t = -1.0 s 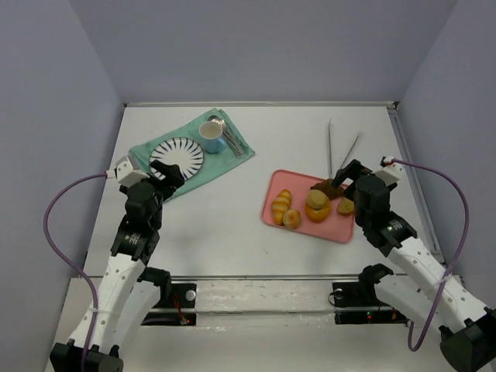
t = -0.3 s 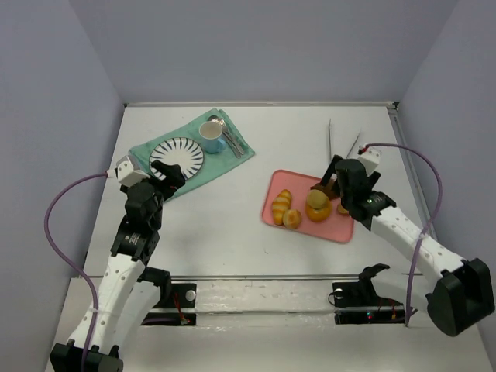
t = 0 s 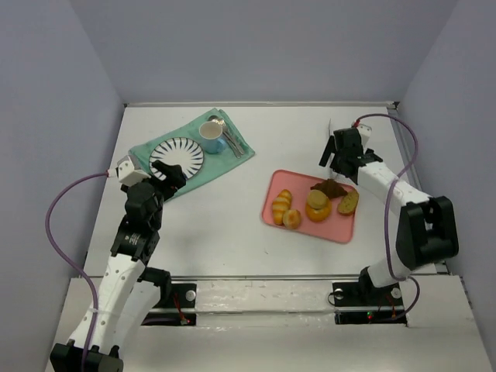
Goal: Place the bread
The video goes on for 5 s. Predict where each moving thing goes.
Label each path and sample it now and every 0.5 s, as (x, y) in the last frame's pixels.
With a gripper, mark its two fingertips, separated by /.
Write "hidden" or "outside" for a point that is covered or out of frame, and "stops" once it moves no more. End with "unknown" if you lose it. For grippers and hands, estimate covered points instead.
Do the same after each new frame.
metal tongs: (340, 149) (340, 148) (342, 144) (352, 129) (324, 178) (314, 215) (316, 221) (316, 224) (317, 221) (314, 205) (271, 178)
small round bread roll: (292, 219) (292, 219) (292, 219) (292, 219) (292, 219) (293, 219) (297, 216) (294, 213) (295, 207) (290, 186) (243, 152)
robot's left gripper: (157, 178)/(178, 165) (152, 180)/(173, 165) (144, 182)/(164, 166) (143, 183)/(164, 167) (147, 182)/(167, 167) (147, 181)/(168, 166) stops
robot's right gripper: (329, 161)/(353, 170) (330, 158)/(352, 166) (339, 152)/(343, 153) (346, 130)/(349, 131) (314, 192)/(318, 192) (310, 225)/(321, 224) (314, 228)/(328, 227) (317, 230)/(332, 228) (314, 230)/(324, 229) (319, 210)/(325, 209) (267, 182)/(272, 180)

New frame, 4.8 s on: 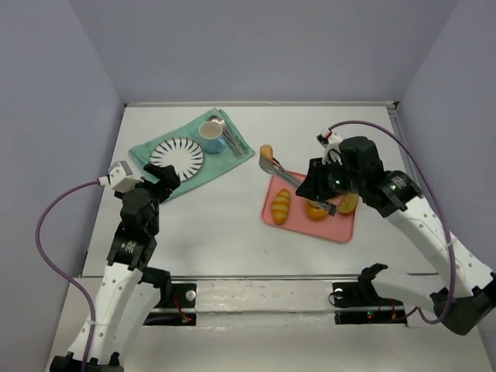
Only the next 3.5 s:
metal tongs: (295, 183) (236, 171) (203, 164) (204, 166) (230, 142) (264, 111) (272, 132) (273, 137)
small round bread roll: (267, 153) (208, 150) (176, 149) (176, 153) (171, 156) stops
robot's right gripper: (297, 192)/(302, 191) (217, 166)/(220, 164) (207, 172)/(211, 170) (206, 174)/(216, 170) (213, 165)/(222, 159) (260, 120)/(271, 116) (270, 143)/(281, 137) (273, 136)/(294, 128)

